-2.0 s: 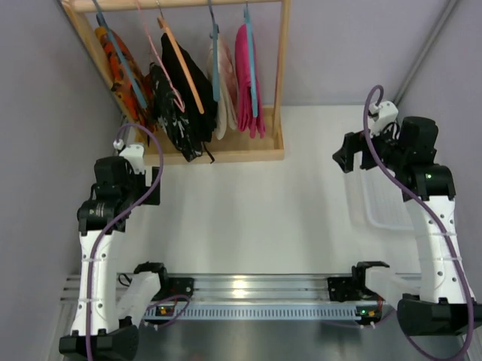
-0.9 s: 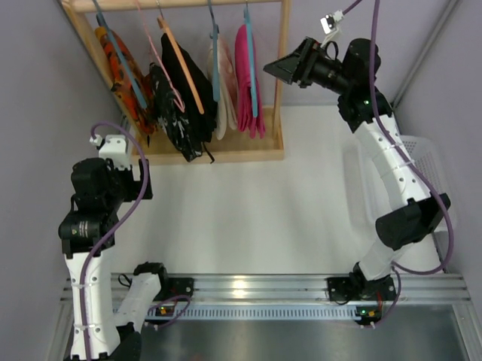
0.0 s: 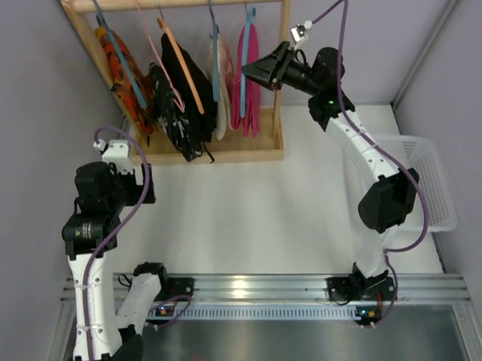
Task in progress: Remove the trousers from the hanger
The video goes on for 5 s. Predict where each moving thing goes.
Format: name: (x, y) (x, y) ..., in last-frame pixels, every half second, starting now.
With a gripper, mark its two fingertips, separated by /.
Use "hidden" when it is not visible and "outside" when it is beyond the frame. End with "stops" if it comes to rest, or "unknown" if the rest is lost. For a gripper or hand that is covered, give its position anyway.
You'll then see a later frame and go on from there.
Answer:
pink trousers: (246, 83) (250, 85) (249, 84) (249, 82) (246, 81) (246, 77) (265, 102) (270, 141) (293, 145) (299, 143) (306, 143)
light blue hanger with metal hook: (246, 60) (244, 58) (243, 57) (243, 56) (242, 57) (243, 59) (264, 89) (282, 134) (297, 136) (304, 133) (312, 133)
robot's left gripper: (119, 183)/(151, 185) (121, 186)/(153, 187) (121, 188)/(153, 189) (121, 189)/(153, 190) (121, 190)/(153, 190) (126, 189)/(157, 188) (145, 176)/(173, 182) (163, 153)/(184, 167) (200, 104)/(212, 115) (283, 116)/(292, 125) (305, 119)/(313, 120)
robot's right gripper: (240, 69)/(242, 74) (238, 56)/(240, 62) (221, 66)/(224, 72) (222, 65)/(222, 65) (225, 62)/(225, 62) (229, 65)/(229, 65) (251, 106)/(251, 106) (271, 158)/(271, 158) (283, 161)/(283, 161) (288, 155)/(288, 155) (295, 154)/(295, 154)

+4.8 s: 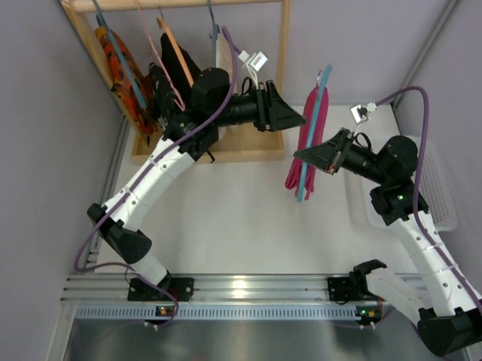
pink trousers: (308, 144) (302, 143) (307, 140) (294, 148) (291, 149) (293, 149) (289, 141) (288, 139) (298, 148) (295, 150) (292, 150)
light blue hanger with metal hook: (313, 132) (310, 133) (310, 129) (303, 139) (302, 139) (302, 137) (301, 131) (301, 129) (303, 136) stops
robot's left gripper: (297, 119)/(305, 121) (316, 127)/(323, 126) (326, 125)/(328, 123) (326, 132)/(327, 132) (325, 131)/(325, 130) (326, 129)/(327, 128) (323, 123)/(324, 122) (321, 120)/(322, 120) (324, 126)/(324, 125) stops
robot's right gripper: (295, 153)/(295, 153) (294, 155)/(294, 155) (292, 158)/(292, 158) (292, 165)/(298, 151) (311, 176)/(328, 157) (289, 188)/(304, 167) (289, 175)/(303, 160) (289, 174)/(304, 155) (293, 183)/(309, 161) (293, 192)/(308, 171) (287, 182)/(304, 163)

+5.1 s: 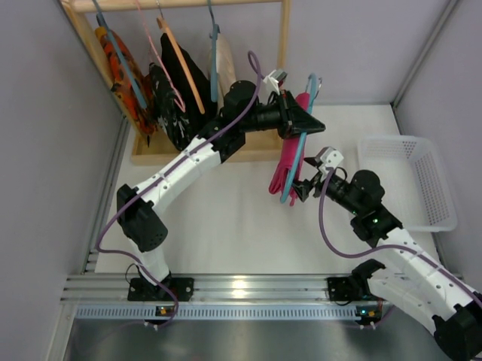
pink trousers: (291, 150) (293, 154) (298, 162) (306, 153) (348, 146) (414, 144) (435, 181) (429, 204) (415, 191) (395, 182) (394, 179)
light blue hanger with metal hook: (300, 137) (298, 138) (295, 141) (288, 145) (282, 147) (277, 148) (276, 146) (274, 147) (272, 148) (271, 151) (267, 151)
robot's left gripper: (324, 127)/(324, 126) (323, 127)/(324, 126) (316, 133)/(317, 132) (308, 136)/(308, 135) (299, 139)/(300, 138) (298, 145)/(299, 144) (297, 143)/(297, 143) (294, 146)/(294, 145) (292, 148)/(292, 147) (290, 151)/(291, 151) (287, 154)/(287, 154)
robot's right gripper: (287, 177)/(304, 160) (297, 161)/(297, 161) (310, 146)/(311, 145) (323, 142)/(324, 141) (363, 122)/(364, 122) (443, 114)/(445, 115) outside (450, 187)/(451, 188) (428, 165)/(429, 165) (405, 161)/(406, 161) (382, 153)/(404, 158)

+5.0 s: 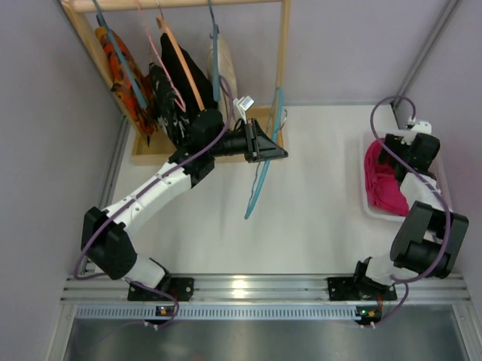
light blue hanger with metal hook: (267, 151) (269, 147) (269, 122) (278, 124) (282, 120) (287, 128) (284, 135) (272, 123) (277, 66) (274, 63) (270, 59)
robot's left gripper: (287, 154)/(287, 154) (288, 148)/(288, 148) (291, 121)/(291, 121) (299, 122)/(300, 121) (300, 118)/(302, 117) (287, 130)/(297, 129) (268, 125)/(279, 140) (215, 79)/(231, 97) (199, 81)/(216, 98) (199, 85)/(216, 100) (197, 85)/(216, 98)
robot's right gripper: (383, 153)/(406, 158) (393, 126)/(422, 129) (310, 141)/(323, 135) (272, 156)/(281, 151) (273, 151)/(273, 151) (277, 153)/(278, 153) (277, 165)/(277, 165) (264, 140)/(264, 140) (267, 76)/(267, 76) (264, 60)/(264, 60) (263, 61)/(263, 62)

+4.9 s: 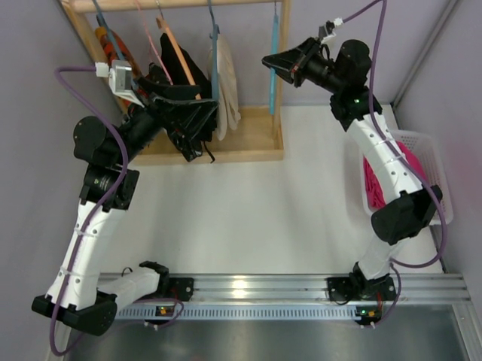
light blue hanger with metal hook: (273, 60) (262, 57) (261, 59) (264, 59) (269, 59) (271, 59) (273, 59) (274, 57) (275, 56) (280, 55) (279, 54)
beige trousers: (224, 87) (224, 87) (224, 87) (225, 82) (227, 75) (228, 69) (230, 65) (240, 60) (237, 79) (237, 108) (236, 113)
grey-blue plastic hanger: (215, 54) (215, 54) (215, 54) (214, 55) (212, 54) (211, 53) (213, 50) (220, 48) (214, 65) (215, 91) (217, 95)
robot's left gripper: (198, 85)/(216, 99) (189, 69)/(211, 77) (194, 48)/(209, 48) (205, 54)/(219, 53) (207, 55)/(217, 54) (215, 62)/(218, 62) (218, 55)/(220, 54) (228, 51)/(231, 51) (220, 77)/(223, 77) (217, 108)/(219, 108) (221, 112)/(223, 111)
robot's right gripper: (263, 60)/(263, 60) (263, 81)/(269, 99) (284, 92)/(295, 99) (293, 113)/(309, 110) (295, 114)/(311, 112) (294, 118)/(311, 116) (295, 121)/(311, 119) (296, 124)/(313, 120) (297, 125)/(314, 120) (290, 133)/(309, 119) (243, 160)/(264, 135)

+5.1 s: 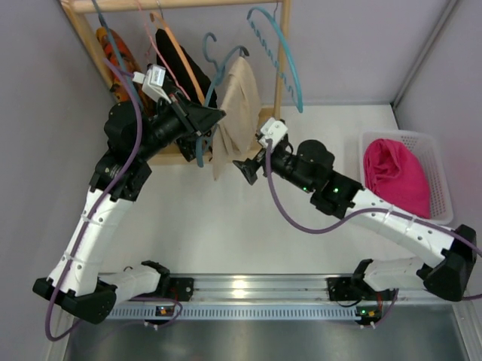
beige trousers: (236, 114) (239, 117) (239, 117) (240, 117) (245, 116) (243, 119) (247, 118) (246, 117) (249, 121) (250, 123) (256, 130)
grey-blue plastic hanger: (217, 96) (218, 97) (219, 98) (221, 98) (221, 99) (223, 101) (225, 99) (227, 99) (229, 101) (230, 101) (233, 103)
robot's left gripper: (222, 112)/(223, 112) (224, 113)/(225, 113) (225, 114)/(226, 113) (227, 113)/(228, 113) (227, 113)/(229, 113) (229, 115)/(230, 114) (230, 114)/(231, 114) (231, 115)/(233, 115) (234, 115)/(235, 115) (234, 115)/(236, 115) (234, 122)/(235, 122)
robot's right gripper: (234, 161)/(255, 136) (224, 142)/(248, 120) (233, 126)/(259, 108) (225, 132)/(246, 112) (241, 120)/(257, 105) (236, 134)/(251, 113) (243, 132)/(258, 110) (245, 135)/(260, 110) (248, 125)/(263, 106) (260, 111)/(260, 111) (276, 92)/(276, 92)

